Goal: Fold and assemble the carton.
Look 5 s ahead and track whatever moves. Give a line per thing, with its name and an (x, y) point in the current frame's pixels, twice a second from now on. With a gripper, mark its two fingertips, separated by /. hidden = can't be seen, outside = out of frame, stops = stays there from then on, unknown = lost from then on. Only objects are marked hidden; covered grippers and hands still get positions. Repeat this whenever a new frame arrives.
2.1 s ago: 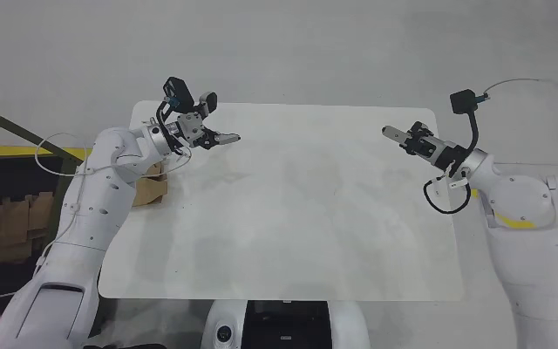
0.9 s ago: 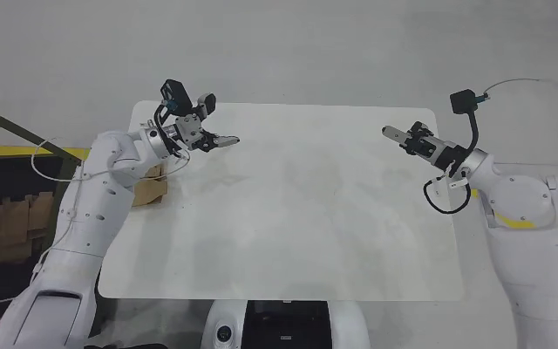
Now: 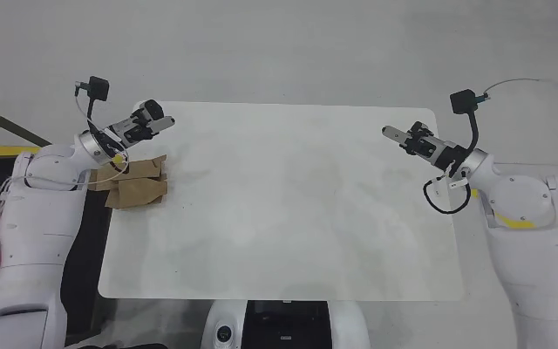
robot's left gripper: (161, 108)/(173, 121) (160, 107)/(173, 121) (152, 113)/(161, 120) (121, 136)/(130, 138) (104, 147)/(120, 149) (104, 147)/(120, 149) (69, 157)/(87, 155) (57, 177)/(80, 169) (78, 187)/(103, 175) (85, 187)/(105, 172) (95, 175)/(98, 173)

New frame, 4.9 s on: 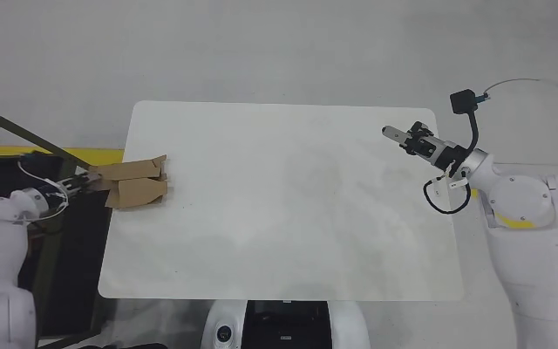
brown cardboard carton: (131, 181) (132, 172) (144, 155) (179, 148) (229, 139) (277, 146) (287, 148) stops
robot's left gripper: (95, 178)/(101, 173) (87, 158)/(87, 158) (101, 131)/(101, 131) (142, 118)/(142, 118) (197, 102)/(197, 102) (247, 105)/(247, 104) (259, 106)/(259, 106) stops

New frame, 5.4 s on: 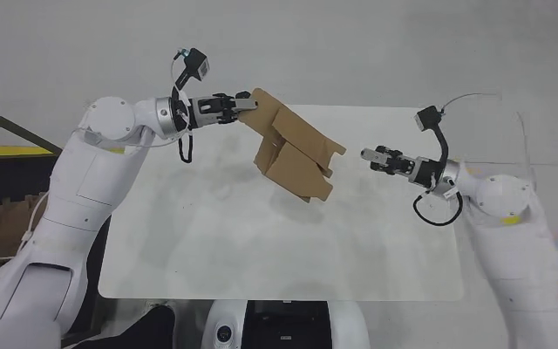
brown cardboard carton: (291, 146) (299, 149) (306, 152) (307, 153) (304, 153) (306, 146) (314, 124) (316, 109) (313, 105) (308, 104) (303, 105)
robot's left gripper: (258, 104)/(258, 104) (267, 105)/(267, 105) (275, 108)/(275, 108) (276, 110)/(276, 110) (272, 108)/(272, 108) (268, 111)/(264, 98) (250, 109)/(242, 87) (252, 109)/(245, 92) (251, 104)/(240, 84) (275, 124)/(274, 107) (287, 129)/(288, 114)
robot's right gripper: (363, 154)/(368, 154) (363, 153)/(351, 158) (348, 159)/(339, 165) (336, 157)/(327, 164) (326, 157)/(324, 158) (329, 155)/(328, 155) (337, 131)/(336, 132) (337, 116)/(337, 117) (336, 117)/(336, 117) (327, 115)/(327, 115) (320, 117)/(320, 117)

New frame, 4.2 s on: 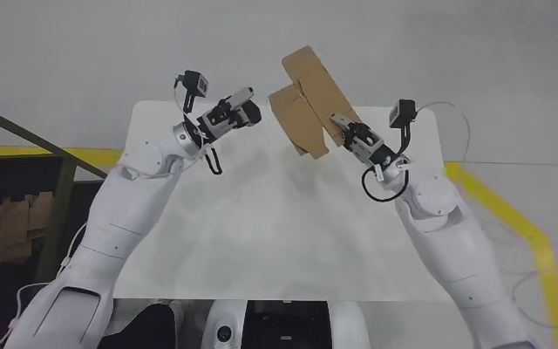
brown cardboard carton: (311, 104) (306, 104) (302, 104) (300, 100) (294, 96) (295, 127) (296, 159) (297, 185) (302, 180) (319, 142) (340, 116)
robot's left gripper: (258, 108)/(249, 89) (283, 130)/(284, 114) (289, 125)/(291, 111) (294, 115)/(294, 115) (285, 106)/(285, 106) (281, 137)/(281, 137) (283, 178)/(283, 178) (283, 184)/(283, 184) (283, 186)/(283, 186) (274, 143)/(259, 131) (277, 123)/(269, 104)
robot's right gripper: (333, 114)/(333, 115) (323, 116)/(323, 117) (320, 117)/(320, 117) (321, 116)/(321, 116) (341, 101)/(331, 126) (358, 115)/(348, 138) (338, 148)/(334, 157) (327, 164)/(324, 166) (319, 171)/(319, 171) (335, 141)/(335, 142) (365, 117)/(364, 117)

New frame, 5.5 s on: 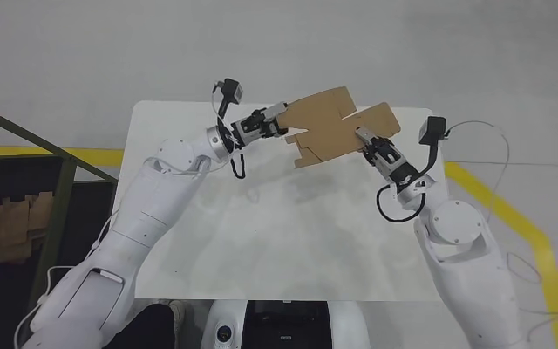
brown cardboard carton: (336, 127) (331, 128) (329, 128) (318, 120) (310, 136) (305, 161) (305, 164) (307, 166) stops
robot's left gripper: (286, 121)/(285, 105) (291, 119)/(292, 104) (297, 108)/(297, 108) (285, 98)/(285, 98) (276, 117)/(276, 117) (281, 135)/(281, 135) (281, 134)/(281, 134) (285, 140)/(285, 139) stops
robot's right gripper: (357, 127)/(357, 128) (351, 129)/(351, 129) (350, 129)/(350, 129) (376, 114)/(365, 129) (373, 138)/(360, 147) (359, 160)/(350, 160) (355, 173)/(346, 170) (351, 177)/(340, 174) (335, 178)/(331, 177) stops

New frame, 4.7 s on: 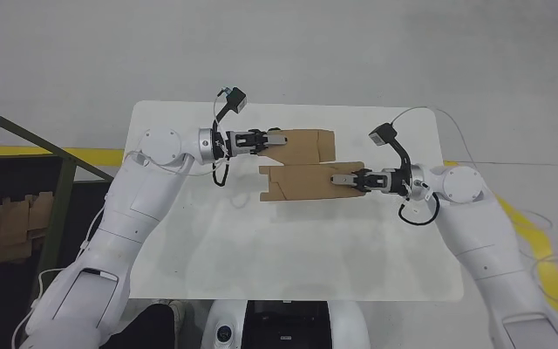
robot's left gripper: (287, 140)/(287, 139) (286, 138)/(287, 136) (272, 140)/(270, 124) (273, 139)/(270, 125) (278, 137)/(277, 121) (277, 140)/(281, 128) (277, 140)/(283, 130) (279, 140)/(284, 135) (281, 144)/(284, 141) stops
robot's right gripper: (331, 179)/(330, 178) (331, 178)/(331, 178) (335, 173)/(335, 173) (332, 173)/(331, 173) (328, 176)/(328, 176) (327, 175)/(327, 175) (326, 177)/(326, 177) (326, 176)/(326, 176) (326, 175)/(326, 175) (325, 176)/(325, 176) (339, 160)/(337, 165)

